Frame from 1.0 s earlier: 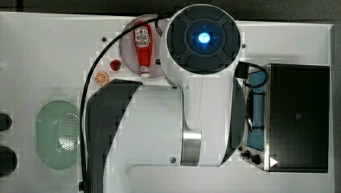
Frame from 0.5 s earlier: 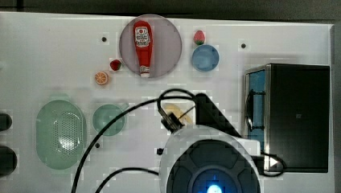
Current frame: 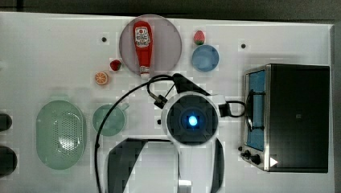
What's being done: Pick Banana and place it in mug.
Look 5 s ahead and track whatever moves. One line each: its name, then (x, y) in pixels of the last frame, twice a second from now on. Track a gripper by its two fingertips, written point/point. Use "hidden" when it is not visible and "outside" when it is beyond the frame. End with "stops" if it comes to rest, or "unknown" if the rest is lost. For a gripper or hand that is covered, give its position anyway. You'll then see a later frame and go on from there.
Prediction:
yellow peeled banana: hidden hidden (178, 116) hidden hidden (186, 114) (158, 116) (126, 118) (94, 121) (103, 118) (110, 116)
gripper: (193, 125)/(167, 107) (192, 120)/(168, 114) (193, 118)/(170, 114) (187, 123)/(168, 121) (186, 121)/(176, 120) (191, 119)/(180, 117) (187, 123)/(174, 121) (123, 134)/(111, 130) (93, 133)/(82, 129) (100, 132)/(90, 126) (112, 128)/(94, 116)

